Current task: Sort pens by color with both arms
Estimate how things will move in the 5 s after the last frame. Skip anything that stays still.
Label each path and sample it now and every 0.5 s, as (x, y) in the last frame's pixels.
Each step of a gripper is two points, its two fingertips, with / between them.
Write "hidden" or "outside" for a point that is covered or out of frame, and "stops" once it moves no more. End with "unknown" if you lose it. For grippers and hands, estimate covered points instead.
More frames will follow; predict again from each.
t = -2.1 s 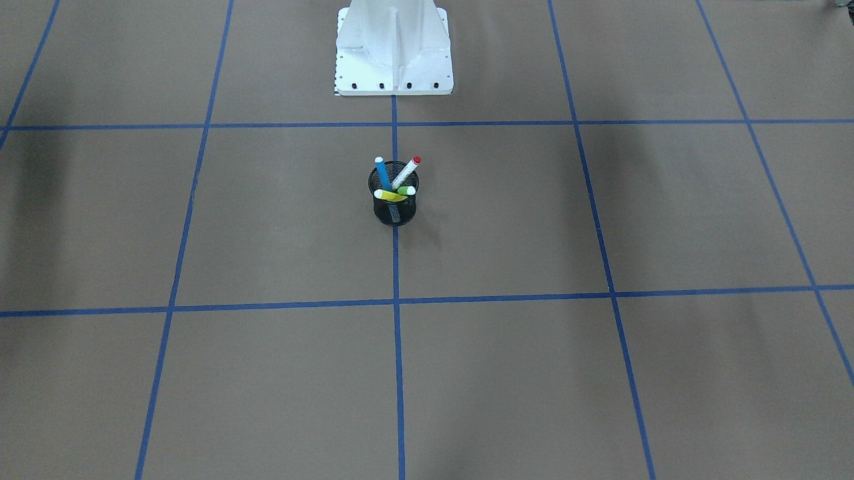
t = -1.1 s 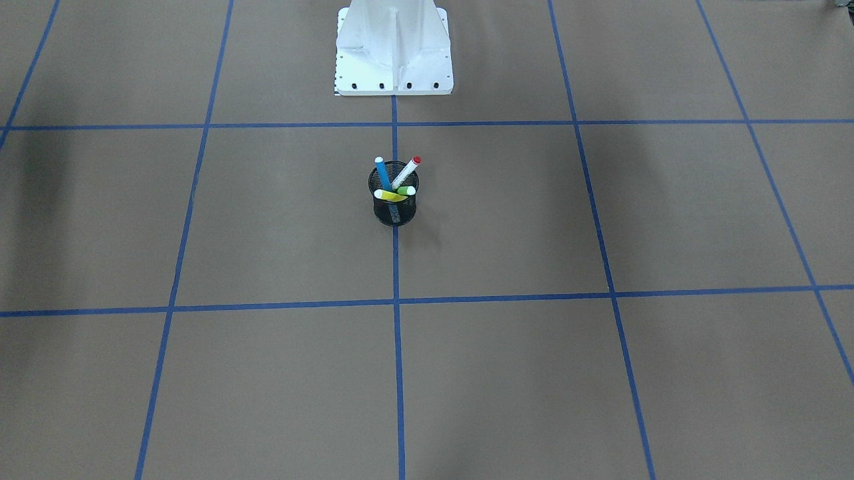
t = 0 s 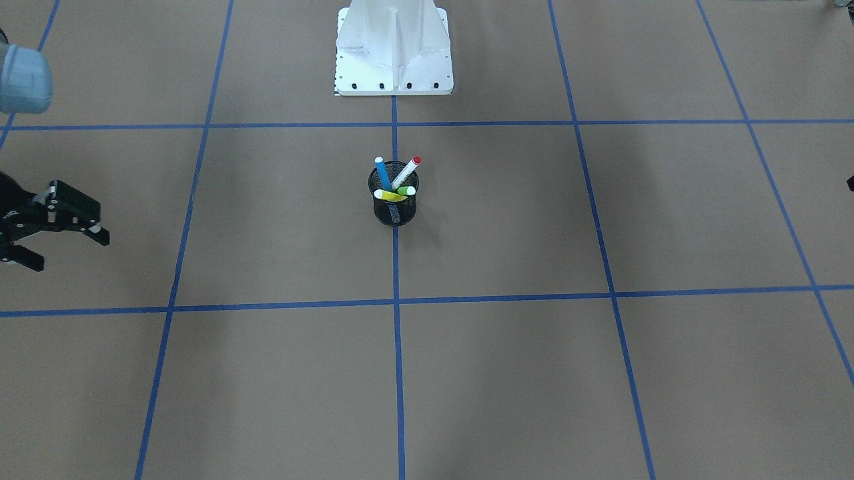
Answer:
robot's left gripper: outside/(852, 190) (851, 223)/(792, 205) (786, 227)/(731, 209) (773, 227)/(718, 209) stops
robot's right gripper: (106, 241)/(45, 265) (224, 215)/(167, 231) (308, 193)/(255, 199) (356, 174)/(306, 177) (380, 158)/(340, 160) (391, 158)/(363, 160) (389, 161)/(366, 164) stops

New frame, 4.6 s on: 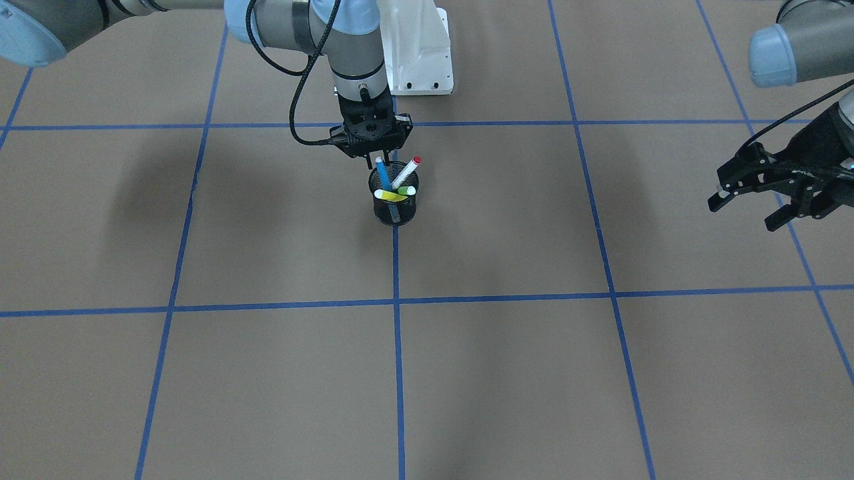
blue highlighter pen: (387, 189) (387, 189) (387, 189) (388, 187) (380, 172) (366, 183) (355, 234) (344, 285) (334, 330) (324, 376) (315, 380)
robot's right gripper: (386, 164)/(371, 167) (387, 163)/(372, 166) (385, 163)/(375, 165) (387, 157)/(378, 159) (375, 132)/(365, 134) (363, 134)/(352, 136) (351, 198)/(339, 199) (339, 298)/(328, 298) (320, 348)/(309, 348) (327, 348)/(316, 348) (341, 345)/(308, 345)

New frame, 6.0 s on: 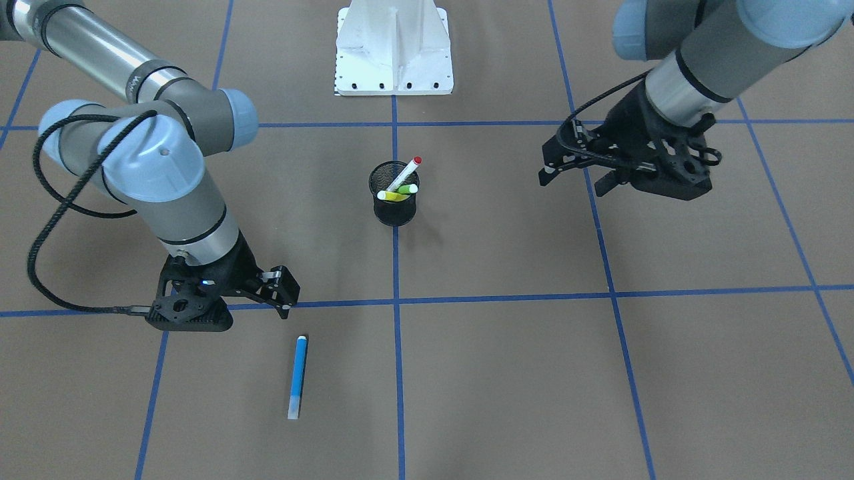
white marker with red cap: (398, 183) (398, 183) (398, 183) (398, 183) (398, 183) (398, 183) (397, 182) (396, 181) (393, 173) (387, 152) (388, 139)
robot's left gripper: (597, 193)/(545, 181) (497, 166)/(444, 161) (451, 177)/(402, 172) (438, 176)/(406, 171) (422, 161)/(402, 157) (421, 160)/(404, 156) (419, 159)/(405, 156) (415, 157)/(406, 155) (409, 145)/(400, 142) (410, 120)/(400, 117) (415, 102)/(405, 98)
robot's right gripper: (288, 316)/(230, 315) (222, 267)/(160, 269) (197, 246)/(135, 250) stops

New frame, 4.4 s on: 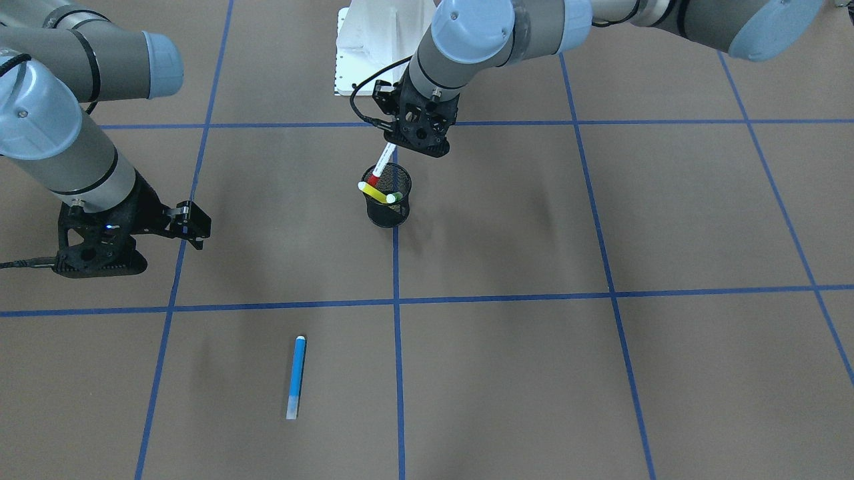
white marker with red cap: (387, 155) (388, 139) (388, 185) (387, 241) (371, 305) (344, 376) (338, 382) (335, 379) stops
robot's left gripper: (407, 124)/(398, 121) (415, 104)/(405, 100) (418, 127)/(407, 124) (404, 213)/(393, 212) (372, 297)/(362, 296) (353, 339)/(343, 339) (340, 339)/(327, 339) (349, 332)/(311, 333) (349, 314)/(294, 312) (400, 254)/(342, 250) (514, 195)/(457, 182)
robot's right gripper: (199, 245)/(137, 249) (200, 245)/(138, 249) (199, 245)/(138, 249) (191, 246)/(128, 251) (167, 246)/(104, 253) (153, 244)/(90, 252) (151, 244)/(89, 251) (152, 244)/(90, 252) (158, 245)/(95, 252) (178, 240)/(115, 245) (272, 221)/(217, 221)

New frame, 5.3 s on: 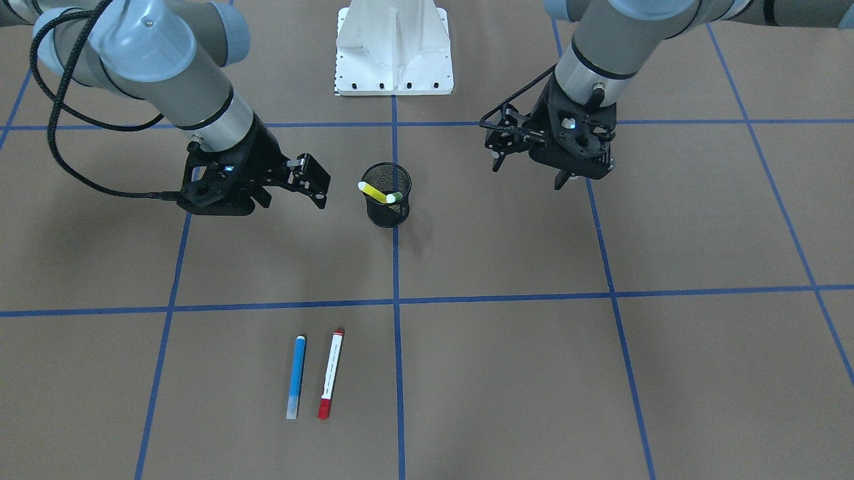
robot's left gripper: (553, 186)/(497, 169) (580, 185)/(526, 165) (603, 188)/(550, 165) stops
robot's right gripper: (319, 206)/(268, 206) (373, 192)/(325, 194) (411, 198)/(366, 197) (422, 204)/(388, 203) (411, 203)/(380, 204) (406, 202)/(377, 204) (403, 201)/(381, 203) (402, 200)/(382, 201) (401, 198)/(388, 199) (400, 192)/(391, 193) (393, 167)/(382, 168)

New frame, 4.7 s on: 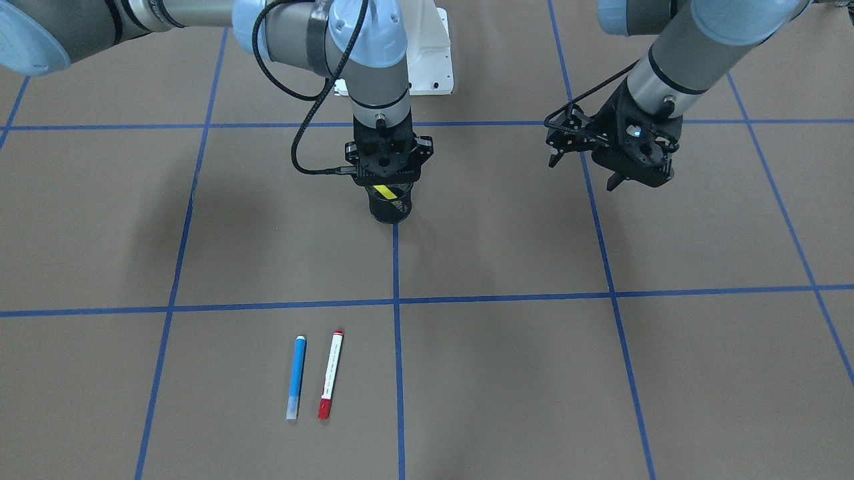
green highlighter pen: hidden hidden (375, 210) (374, 320) (370, 368) (367, 397) (374, 381) (381, 365) stops
robot's left gripper: (606, 186)/(554, 164) (605, 186)/(553, 163) (605, 185)/(552, 163) (604, 184)/(552, 161) (603, 182)/(551, 158) (601, 180)/(549, 156) (601, 180)/(549, 156) (600, 180)/(548, 156) (592, 176)/(540, 154) (552, 163)/(497, 148) (475, 161)/(419, 159)
robot's right gripper: (399, 180)/(389, 181) (387, 172)/(376, 173) (380, 227)/(368, 228) (379, 309)/(366, 309) (374, 367)/(361, 366) (375, 381)/(363, 380) (386, 369)/(365, 367) (398, 367)/(366, 364) (399, 371)/(354, 370) (358, 341)/(299, 339) (289, 298)/(231, 300)

